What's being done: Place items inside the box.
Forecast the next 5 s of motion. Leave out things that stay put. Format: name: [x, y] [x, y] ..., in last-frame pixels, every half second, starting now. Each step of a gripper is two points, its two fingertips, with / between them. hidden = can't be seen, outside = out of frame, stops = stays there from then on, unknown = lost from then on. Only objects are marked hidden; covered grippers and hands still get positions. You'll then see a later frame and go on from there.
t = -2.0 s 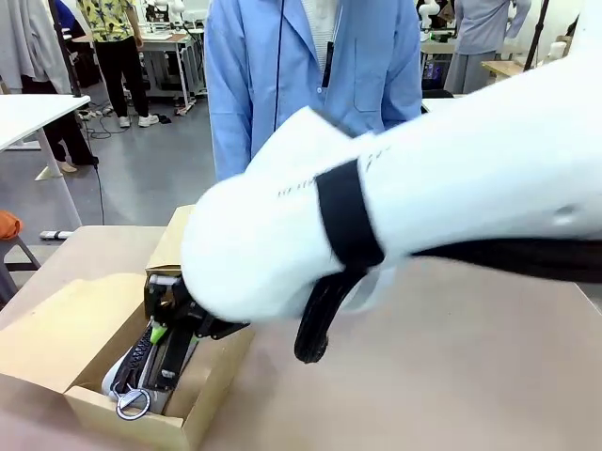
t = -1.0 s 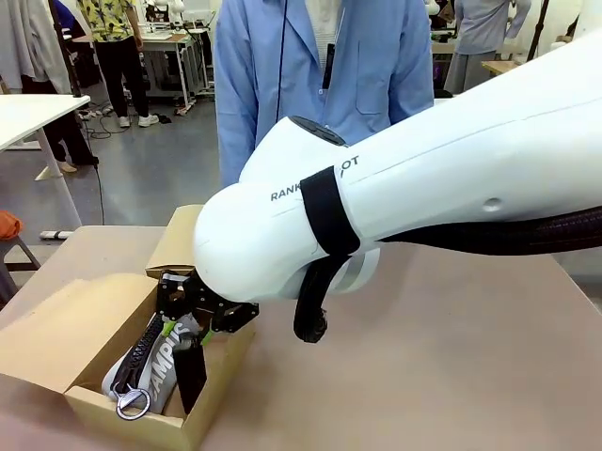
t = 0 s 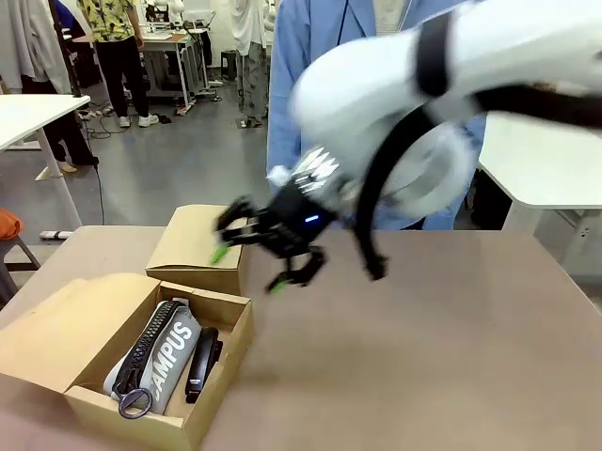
robot's left gripper: outside outside outside outside outside outside outside outside outside outside outside/[14, 280]
robot's right gripper: [268, 295]/[219, 263] [476, 263]/[453, 202] [598, 289]/outside stops

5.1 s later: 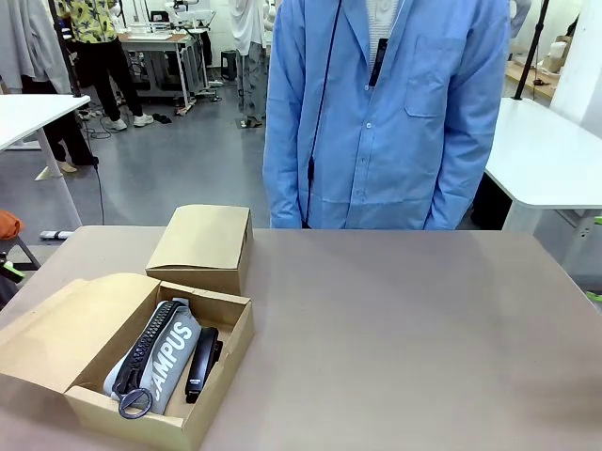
long cardboard box with hinged lid: [134, 359] [134, 360] [134, 361] [133, 360] [132, 357] [133, 358] [130, 352] [128, 336] [156, 358] [163, 364] [162, 363]
robot's left gripper: outside/[19, 283] [12, 331]/[45, 297] [23, 341]/[57, 307] [24, 346]/[55, 312] [25, 347]/[55, 313] [32, 347]/[61, 313] [60, 327]/[86, 291] [68, 289]/[94, 249] [112, 320]/[150, 273] [162, 375]/[199, 330] [148, 355]/[184, 309]

